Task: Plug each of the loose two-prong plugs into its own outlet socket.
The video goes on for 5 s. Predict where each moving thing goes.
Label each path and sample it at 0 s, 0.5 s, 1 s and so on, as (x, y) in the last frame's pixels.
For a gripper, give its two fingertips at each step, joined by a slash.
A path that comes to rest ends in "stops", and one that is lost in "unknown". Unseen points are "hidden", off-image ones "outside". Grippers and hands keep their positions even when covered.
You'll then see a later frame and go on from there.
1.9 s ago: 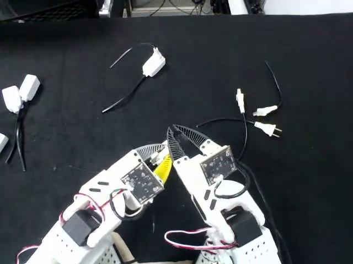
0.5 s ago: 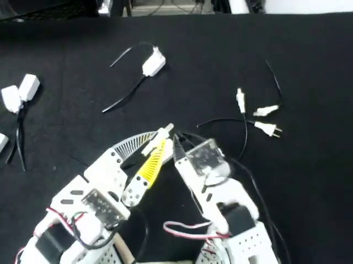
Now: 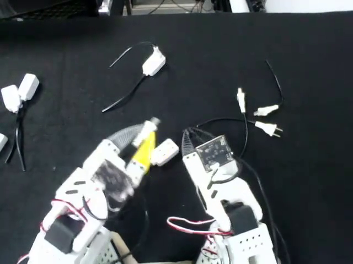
left gripper: (145, 124)/(154, 131) (125, 125)/(135, 129) (132, 128)/(137, 134) (140, 130)/(140, 138) (143, 133)/(141, 140) (86, 127)/(93, 128) (53, 142)/(62, 140) (52, 147)/(62, 144) (39, 155)/(47, 150) stops
right gripper: (185, 130)/(189, 128) (208, 117)/(213, 115) (217, 115)/(222, 114) (226, 114)/(230, 112) (239, 117)/(244, 115) (215, 125)/(220, 123) (193, 134)/(197, 131) (188, 144)/(193, 141) (178, 148)/(184, 144) (176, 147)/(182, 143) (173, 145)/(179, 141)

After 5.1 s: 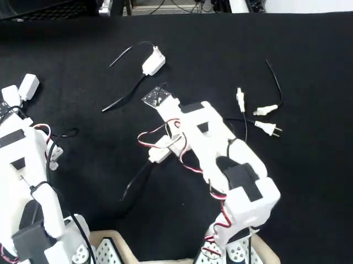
white outlet socket with black cord: (162, 149) (158, 143) (156, 143) (154, 146) (154, 146) (153, 145) (146, 142) (135, 146) (137, 148) (137, 148) (134, 147)
left gripper: (38, 155)/(47, 150) (38, 154)/(47, 150) (37, 153)/(46, 149) (37, 153)/(46, 149) (37, 153)/(46, 149) (37, 153)/(46, 149) (37, 153)/(46, 149) (37, 153)/(46, 149) (37, 153)/(46, 149) (51, 143)/(60, 140) (69, 130)/(78, 128)
right gripper: (172, 144)/(178, 140) (168, 138)/(174, 134) (164, 135)/(170, 131) (160, 133)/(166, 129) (159, 133)/(165, 129) (163, 135)/(168, 130) (154, 135)/(159, 131) (143, 135)/(148, 130) (157, 132)/(162, 127) (175, 133)/(180, 129) (193, 135)/(198, 131)

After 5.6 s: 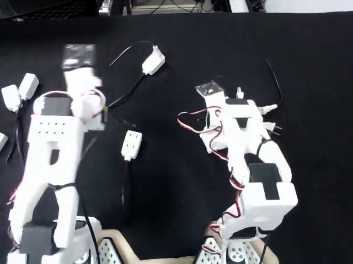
left gripper: (89, 114)/(99, 114) (110, 121)/(120, 121) (106, 128)/(113, 122) (107, 134)/(111, 127) (116, 135)/(121, 128) (121, 135)/(127, 131) (123, 134)/(130, 132) (121, 132)/(129, 133) (119, 131)/(127, 136) (115, 131)/(122, 140) (56, 125)/(76, 132)

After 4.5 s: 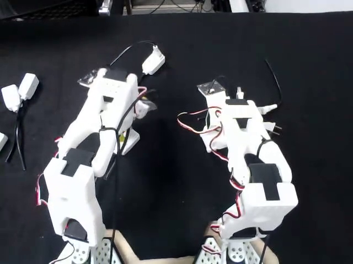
white two-prong plug with black cord: (127, 134) (127, 134) (127, 135) hidden hidden (97, 126) (92, 126) (88, 126) (88, 126) (92, 105) (117, 62)
white outlet socket with black cord: (126, 141) (126, 141) (126, 141) (122, 144) (116, 142) (110, 136) (105, 134) (102, 132) (104, 129) (108, 106) (132, 63)
left gripper: (115, 131)/(122, 140) (56, 125)/(76, 132) (29, 158)/(50, 160) (25, 168)/(46, 169) stops
right gripper: (215, 136)/(221, 134) (214, 137)/(220, 134) (168, 149)/(176, 141) (127, 155)/(138, 141) (114, 150)/(125, 136) (106, 142)/(116, 130) (101, 139)/(113, 129) (97, 137)/(109, 128) (98, 133)/(110, 124) (102, 111)/(115, 103) (127, 68)/(140, 62)

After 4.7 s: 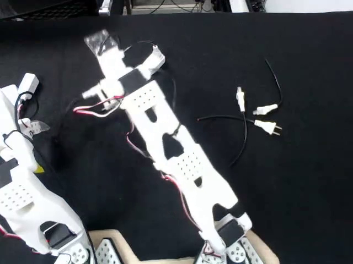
white two-prong plug with black cord: (93, 91) (132, 43) hidden hidden (158, 66) stops
white outlet socket with black cord: (109, 92) (147, 44) hidden hidden (171, 72) stops
left gripper: (24, 169)/(45, 172) (24, 169)/(45, 171) (26, 168)/(47, 170) (16, 147)/(32, 141) (3, 122)/(13, 106) (0, 133)/(20, 119) (0, 143)/(6, 137) (0, 145)/(0, 142) (0, 147)/(0, 144) stops
right gripper: (104, 97)/(116, 89) (142, 49)/(156, 44) (147, 67)/(169, 60) (165, 74)/(186, 68) (186, 78)/(204, 75) (190, 102)/(203, 99) (189, 112)/(199, 108) stops

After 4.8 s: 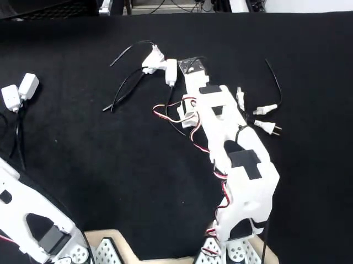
white two-prong plug with black cord: (267, 127) (267, 127) (267, 127) (267, 127) (269, 127) (282, 129) (297, 122) (301, 119) (301, 119) (301, 119) hidden
left gripper: (0, 150)/(0, 146) (0, 150)/(0, 146) (0, 149)/(0, 146) (0, 146)/(0, 143) (4, 133)/(6, 130) (23, 84)/(37, 81) (72, 111)/(87, 114) (125, 136)/(139, 144) (149, 146)/(164, 161) (150, 141)/(174, 156) (119, 127)/(155, 135)
right gripper: (189, 113)/(199, 109) (188, 113)/(197, 109) (186, 113)/(196, 109) (186, 113)/(196, 109) (192, 113)/(201, 110) (217, 113)/(226, 111) (242, 121)/(250, 121) (249, 126)/(258, 127) (250, 128)/(258, 129) (260, 128)/(267, 129) (279, 123)/(286, 126)

